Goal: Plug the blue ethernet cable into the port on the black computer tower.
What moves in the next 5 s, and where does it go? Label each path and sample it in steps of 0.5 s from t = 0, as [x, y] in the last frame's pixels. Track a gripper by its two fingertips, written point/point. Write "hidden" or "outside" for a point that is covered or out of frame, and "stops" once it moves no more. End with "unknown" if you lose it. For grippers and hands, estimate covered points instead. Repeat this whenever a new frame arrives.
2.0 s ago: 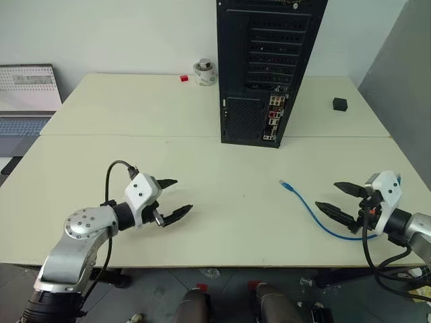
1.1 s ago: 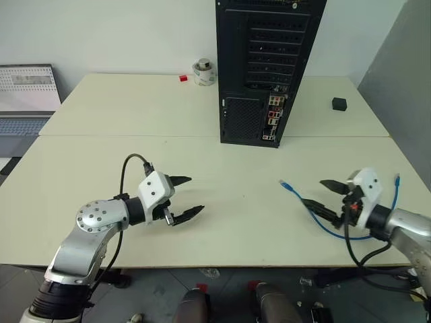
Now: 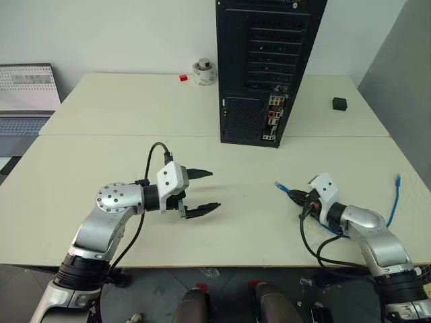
blue ethernet cable: [343, 215] [326, 213] [312, 211] [312, 210] [312, 209] [312, 209] [311, 207] [309, 207] [308, 209] [317, 196] [321, 181]
left gripper: [213, 174]/[221, 204] [225, 182]/[229, 207] [237, 192]/[236, 210] [239, 193]/[237, 205] [241, 191]/[238, 201] [242, 190]/[239, 198] [242, 185]/[238, 193] [242, 184]/[239, 195] [242, 183]/[240, 199] [220, 142]/[234, 164] [224, 124]/[239, 141]
right gripper: [288, 190]/[287, 194] [266, 197]/[265, 200] [247, 200]/[246, 205] [248, 195]/[244, 204] [250, 188]/[243, 203] [249, 184]/[237, 203] [245, 185]/[236, 198] [242, 187]/[238, 194] [242, 189]/[238, 194] [263, 153]/[261, 157] [274, 128]/[271, 131]

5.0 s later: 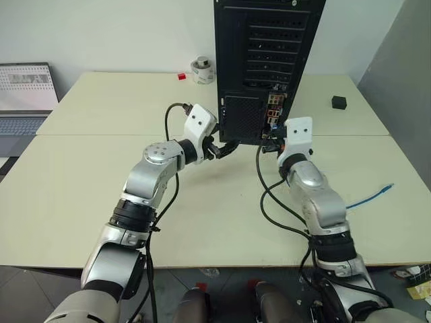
blue ethernet cable: [321, 181] [320, 178] [317, 175] [317, 175] [317, 175] [317, 175] [317, 174] [315, 174] [311, 173] stops
left gripper: [224, 124]/[239, 141] [224, 123]/[239, 140] [224, 122]/[238, 141] [223, 122]/[237, 140] [222, 121]/[235, 140] [222, 121]/[235, 140] [222, 121]/[235, 140] [221, 121]/[235, 140] [223, 120]/[238, 141] [222, 116]/[234, 140] [218, 111]/[228, 137]
right gripper: [274, 128]/[271, 131] [273, 122]/[270, 126] [271, 117]/[268, 120] [271, 117]/[268, 120] [272, 117]/[269, 120] [271, 117]/[268, 120] [272, 115]/[269, 118] [270, 114]/[267, 117] [267, 112]/[264, 115] [265, 111]/[262, 114] [272, 110]/[261, 112]

